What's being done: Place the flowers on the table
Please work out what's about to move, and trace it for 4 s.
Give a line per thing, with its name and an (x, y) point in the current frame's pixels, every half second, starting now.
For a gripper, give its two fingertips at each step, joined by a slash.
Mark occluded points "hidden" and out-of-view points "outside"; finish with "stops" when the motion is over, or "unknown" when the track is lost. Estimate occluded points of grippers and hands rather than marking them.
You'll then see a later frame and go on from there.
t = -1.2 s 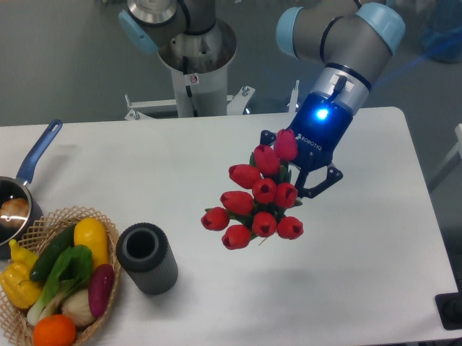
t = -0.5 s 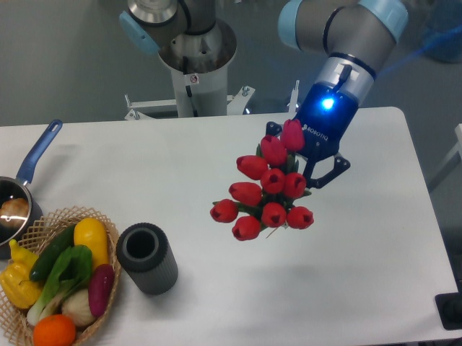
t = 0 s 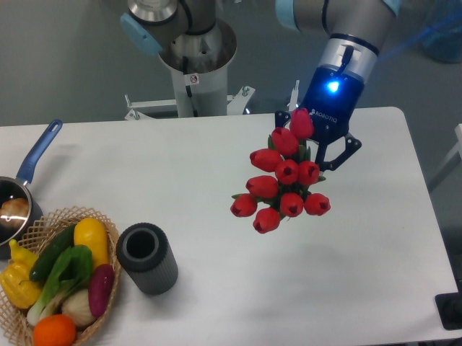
red tulip bouquet: (284, 178) (279, 188) (273, 198) (268, 207) (259, 218) (251, 224) (247, 228) (251, 234) (256, 239)
gripper: (307, 189)/(284, 180) (306, 183)/(285, 176) (299, 190)/(279, 184) (291, 199)/(274, 190) (282, 210)/(266, 201) (270, 218)/(255, 209) (268, 220)/(253, 210) (269, 223)/(252, 211) (282, 229)/(250, 208)

